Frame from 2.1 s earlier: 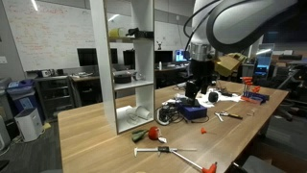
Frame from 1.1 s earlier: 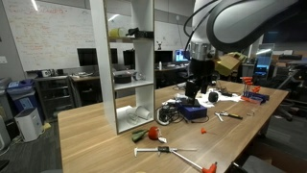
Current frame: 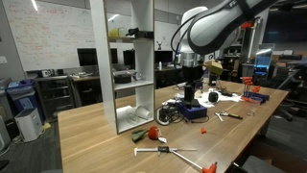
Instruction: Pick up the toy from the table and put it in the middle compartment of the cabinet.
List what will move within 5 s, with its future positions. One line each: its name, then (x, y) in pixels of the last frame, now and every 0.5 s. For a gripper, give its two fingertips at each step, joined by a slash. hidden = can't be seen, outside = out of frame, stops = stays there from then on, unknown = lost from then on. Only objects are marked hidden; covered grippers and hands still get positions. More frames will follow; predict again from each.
red plush radish toy with green leaves: (148, 135) (148, 135) (148, 135) (148, 135) (148, 135) (148, 135) (148, 135) (148, 128) (149, 114) (149, 100) (143, 84)
gripper: (191, 99)/(189, 108) (180, 106)/(179, 115) (179, 118)/(180, 126) (171, 123)/(172, 131) (166, 126)/(167, 133) (164, 130)/(165, 137) (160, 132)/(161, 139) (156, 134)/(156, 139) (153, 125)/(153, 127) (160, 100)/(159, 101) (156, 83)/(155, 84)

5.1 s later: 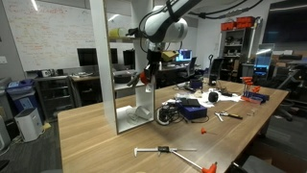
red plush radish toy with green leaves: (141, 80) (133, 76) (132, 73) (134, 73) (135, 73) (134, 73) (136, 77) (137, 78) stops
gripper: (151, 82)/(150, 82) (141, 80)/(140, 80) (140, 76)/(139, 76) (143, 73)/(141, 74) (144, 76)/(143, 77) (144, 77)/(140, 79) (146, 76)/(138, 80) (146, 75)/(138, 79) (146, 75)/(138, 79) (148, 74)/(139, 79) (152, 75)/(144, 81)

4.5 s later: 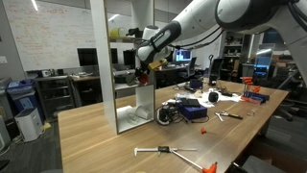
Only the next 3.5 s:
gripper: (148, 74)/(139, 79) (153, 75)/(144, 81) (161, 72)/(153, 80) (168, 70)/(157, 77) (175, 61)/(160, 63) (212, 51)/(195, 50) (236, 47)/(219, 47) (238, 47)/(221, 47)

